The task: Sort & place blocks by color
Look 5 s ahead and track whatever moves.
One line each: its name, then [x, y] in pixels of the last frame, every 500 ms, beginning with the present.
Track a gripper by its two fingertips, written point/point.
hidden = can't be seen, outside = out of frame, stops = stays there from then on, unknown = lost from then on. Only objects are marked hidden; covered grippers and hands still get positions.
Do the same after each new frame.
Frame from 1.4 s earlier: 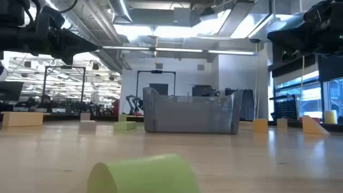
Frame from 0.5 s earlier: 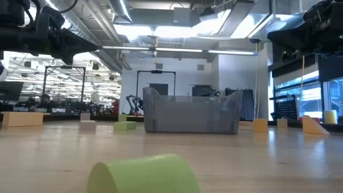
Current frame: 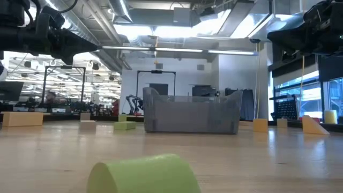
robot's left gripper: [97, 48]/[97, 48] [97, 48]/[97, 48] [97, 48]/[97, 48] [92, 44]/[92, 44] [90, 45]/[90, 45] [95, 47]/[95, 47] [92, 49]/[97, 42] [83, 52]/[90, 44] [48, 71]/[57, 69] [30, 98]/[39, 98] [27, 109]/[36, 111]

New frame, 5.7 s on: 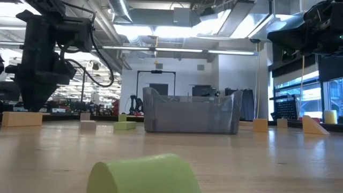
long orange block: [22, 119] [22, 119] [22, 119] [21, 119] [21, 118] [72, 87] [132, 44] [165, 64] [171, 102] [171, 122] [170, 122]
robot's left gripper: [28, 111]/[35, 114] [32, 103]/[39, 106] [26, 110]/[34, 113] [18, 118]/[26, 121] [23, 123]/[29, 125] [81, 89]/[86, 87] [142, 44]/[147, 39] [171, 70]/[177, 65] [171, 107]/[178, 104] [177, 105]/[185, 100] [179, 55]/[187, 47]
robot's right gripper: [267, 37]/[267, 37] [267, 37]/[267, 37] [267, 37]/[267, 37] [267, 37]/[267, 37] [267, 37]/[267, 37] [267, 37]/[267, 37] [269, 34]/[268, 35] [277, 31]/[277, 32] [274, 27]/[273, 28] [273, 27]/[273, 28] [278, 12]/[278, 12]

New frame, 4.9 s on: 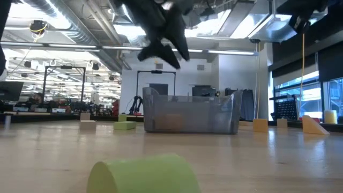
robot's left gripper: [180, 65]/[188, 58] [166, 28]/[171, 19] [153, 31]/[156, 24] [151, 32]/[155, 25] [150, 30]/[154, 22] stops
robot's right gripper: [276, 12]/[276, 13] [291, 31]/[291, 31] [276, 47]/[280, 52] [263, 76]/[266, 80] [253, 96]/[255, 99] [265, 114]/[266, 115] [261, 116]/[263, 117] [258, 117]/[259, 118] [258, 116]/[260, 118] [263, 124]/[264, 124] [259, 128]/[259, 129]

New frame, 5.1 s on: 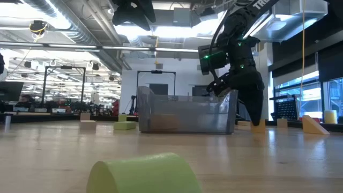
orange cube: [258, 125] [249, 104] [225, 84] [209, 93] [207, 113] [200, 121] stops
translucent grey bin: [187, 112] [187, 112] [187, 112] [187, 112] [187, 112] [193, 112] stops
robot's left gripper: [150, 30]/[155, 22] [150, 30]/[155, 22] [149, 31]/[154, 24] [138, 38]/[141, 32] [135, 39]/[139, 33] [132, 41]/[136, 35] [105, 54]/[110, 50] [65, 85]/[79, 86] [84, 103]/[99, 100] [81, 104]/[97, 102] [78, 113]/[94, 112]
robot's right gripper: [259, 128]/[259, 129] [255, 106]/[256, 107] [215, 72]/[217, 76] [211, 98]/[212, 101] [207, 105]/[208, 109] [224, 103]/[226, 106] [217, 67]/[219, 71] [205, 25]/[208, 28] outside/[222, 2] outside outside

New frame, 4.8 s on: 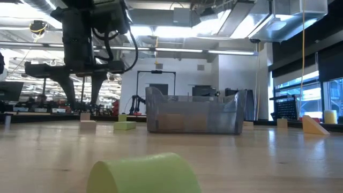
plain wooden block: [88, 125] [88, 125] [87, 123] [84, 121] [84, 121] [79, 121] [117, 93] [151, 73] [163, 87] [173, 105] [178, 123]
robot's left gripper: [77, 110]/[93, 108] [77, 118]/[93, 116] [79, 121]/[96, 120] [76, 127]/[92, 126] [69, 127]/[86, 127] [74, 127]/[80, 128] [116, 103]/[119, 103] [150, 74]/[151, 74] [164, 89]/[165, 88] [172, 100]/[174, 99] [165, 98]/[167, 97]

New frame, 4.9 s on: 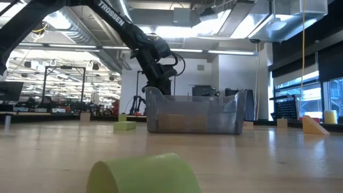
robot's left gripper: [168, 102]/[170, 101] [138, 80]/[141, 79] [124, 73]/[126, 72] [126, 73]/[129, 71] stops
robot's right gripper: outside outside outside [236, 9]/[243, 15] [272, 23]/[280, 29] [306, 51]/[319, 53] [300, 85]/[311, 87] [306, 95]/[316, 95] [302, 93]/[309, 95] [301, 96]/[313, 98] [311, 112]/[319, 111]

